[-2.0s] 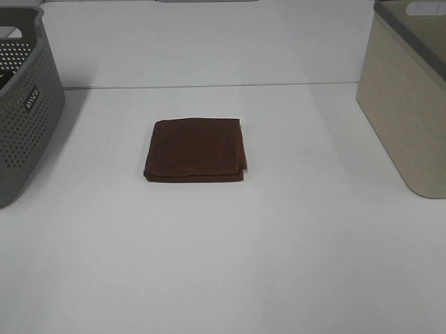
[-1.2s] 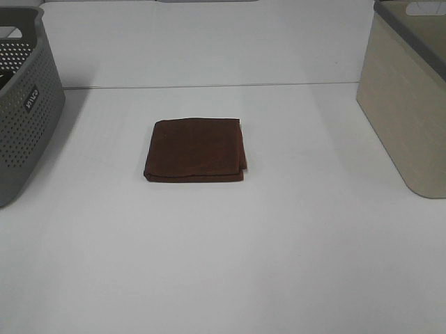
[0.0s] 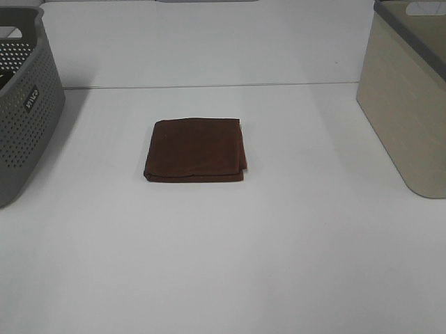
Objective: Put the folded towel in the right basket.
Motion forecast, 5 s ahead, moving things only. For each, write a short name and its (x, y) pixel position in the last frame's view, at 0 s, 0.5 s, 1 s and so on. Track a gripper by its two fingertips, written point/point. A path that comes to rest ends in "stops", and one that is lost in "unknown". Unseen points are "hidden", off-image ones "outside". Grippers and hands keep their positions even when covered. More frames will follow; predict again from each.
black robot gripper: outside outside outside outside outside outside outside outside (254, 94)/(288, 103) (238, 132)/(267, 144) (226, 134)/(252, 148)

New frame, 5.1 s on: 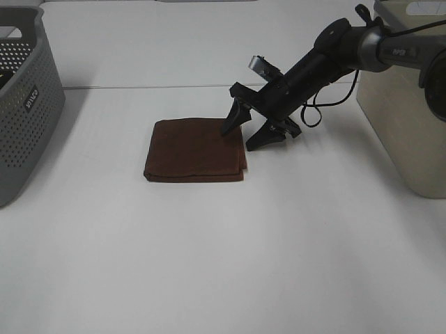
folded brown towel: (196, 150) (194, 149) (211, 127) (272, 46) (345, 47) (418, 48) hidden hidden hidden hidden hidden
black robot gripper: (223, 135)/(248, 150) (219, 148)/(237, 146) (229, 111)/(245, 109) (275, 19)/(286, 15) outside outside outside outside outside outside outside

